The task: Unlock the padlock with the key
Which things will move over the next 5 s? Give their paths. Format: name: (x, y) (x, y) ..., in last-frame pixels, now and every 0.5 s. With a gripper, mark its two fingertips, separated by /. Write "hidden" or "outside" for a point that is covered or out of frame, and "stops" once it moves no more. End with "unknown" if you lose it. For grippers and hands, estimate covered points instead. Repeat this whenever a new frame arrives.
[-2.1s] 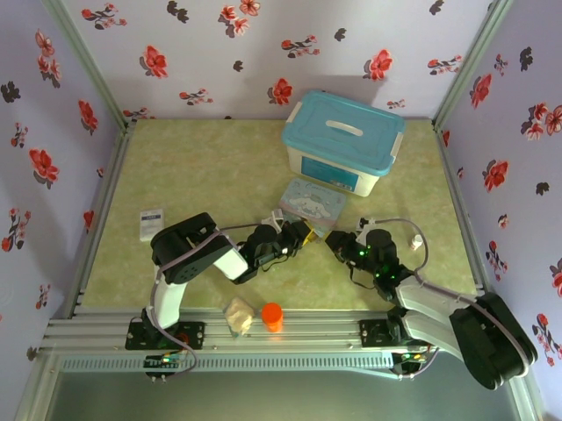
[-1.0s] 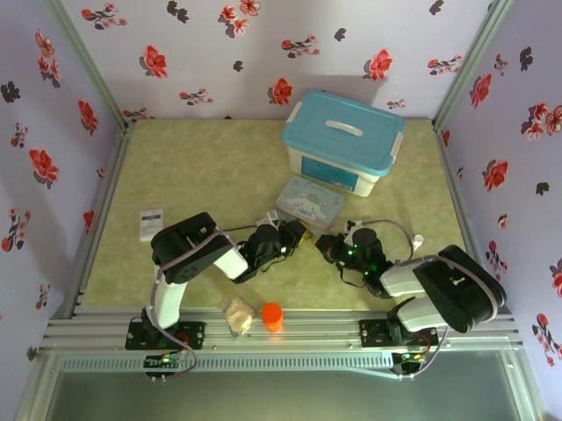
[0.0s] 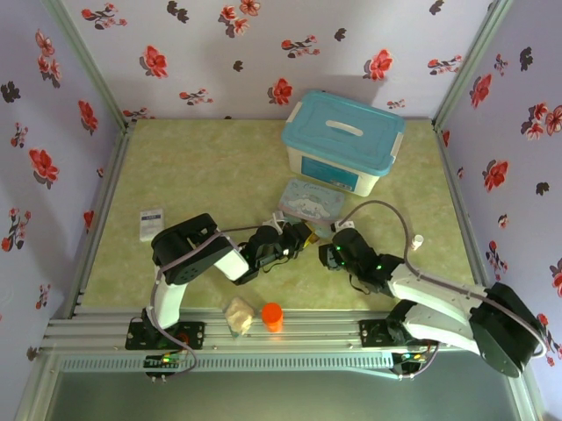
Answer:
brass long-shackle padlock: (309, 235) hidden (305, 237) (303, 239) (301, 242) (299, 243) hidden hidden hidden hidden (286, 242)
small metal key: (316, 242) hidden hidden hidden (307, 253) (305, 253) hidden hidden hidden hidden (284, 256)
robot's left gripper: (314, 231)/(315, 230) (313, 232)/(314, 231) (312, 232)/(313, 230) (309, 237)/(310, 235) (304, 239)/(306, 238) (298, 243)/(303, 240) (294, 245)/(301, 244) (281, 246)/(287, 246) (278, 247)/(284, 249) (285, 250)/(293, 253) (263, 230)/(285, 231)
robot's right gripper: (323, 249)/(333, 247) (317, 244)/(323, 241) (317, 243)/(318, 242) (316, 241)/(328, 238) (324, 244)/(337, 244) (324, 240)/(337, 241) (323, 240)/(335, 241) (322, 239)/(335, 240) (324, 241)/(337, 242) (327, 240)/(340, 242) (314, 248)/(329, 249)

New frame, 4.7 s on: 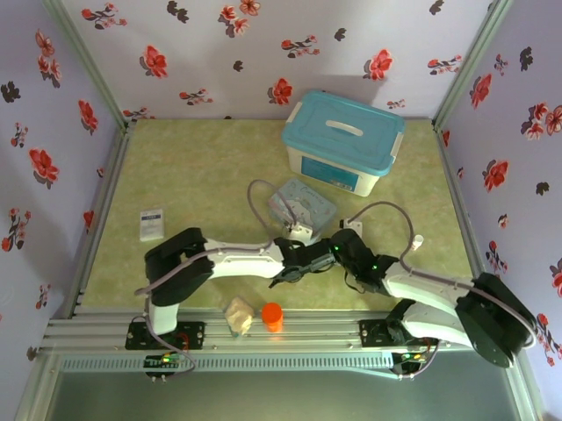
light blue cartoon tin box: (302, 210) (302, 210) (301, 209) (301, 205) (300, 203) (299, 202) (301, 201) (308, 205) (321, 212) (326, 210) (328, 209)
brass long-shackle padlock: hidden (286, 242) (285, 242) hidden hidden hidden hidden hidden (330, 244) stops
robot's left gripper: (282, 248)/(294, 252) (257, 232)/(278, 230) (258, 234)/(279, 232) (256, 234)/(276, 232) (252, 229)/(272, 225) (249, 230)/(269, 227) (247, 230)/(267, 226) (245, 227)/(264, 224) (277, 213)/(298, 215) (290, 207)/(310, 211) (293, 207)/(311, 212)
robot's right gripper: (326, 242)/(339, 244) (299, 253)/(313, 252) (292, 247)/(307, 247) (286, 242)/(300, 242) (279, 240)/(293, 241) (278, 237)/(292, 238) (280, 233)/(289, 234) (300, 244)/(307, 244) (325, 253)/(331, 255) (327, 250)/(332, 253) (328, 243)/(333, 247)

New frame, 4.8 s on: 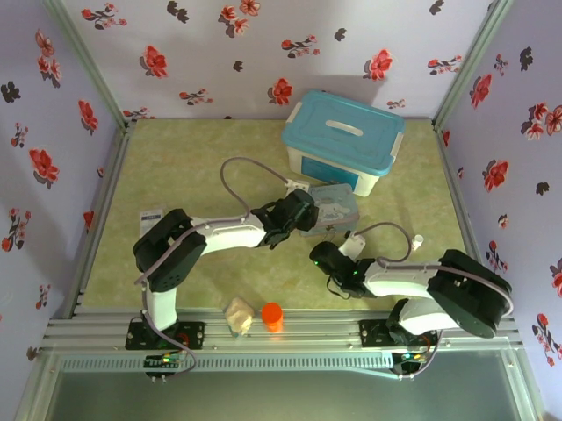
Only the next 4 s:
light blue cartoon tin box: (328, 210) (328, 208) (327, 206) (316, 205) (309, 205) stops
brass long-shackle padlock: (328, 243) hidden hidden hidden hidden (365, 247) stops
robot's left gripper: (293, 207)/(311, 211) (293, 207)/(310, 213) (292, 206)/(309, 212) (270, 195)/(289, 198) (253, 193)/(275, 195) (195, 189)/(225, 187) (146, 207)/(177, 202) (143, 201)/(172, 194) (147, 199)/(177, 193)
robot's right gripper: (328, 247)/(333, 251) (334, 235)/(338, 239) (353, 225)/(358, 230) (353, 238)/(360, 240) (362, 245)/(369, 246) (361, 231)/(388, 234) (380, 215)/(409, 219) (389, 188)/(419, 197) (383, 190)/(412, 198)

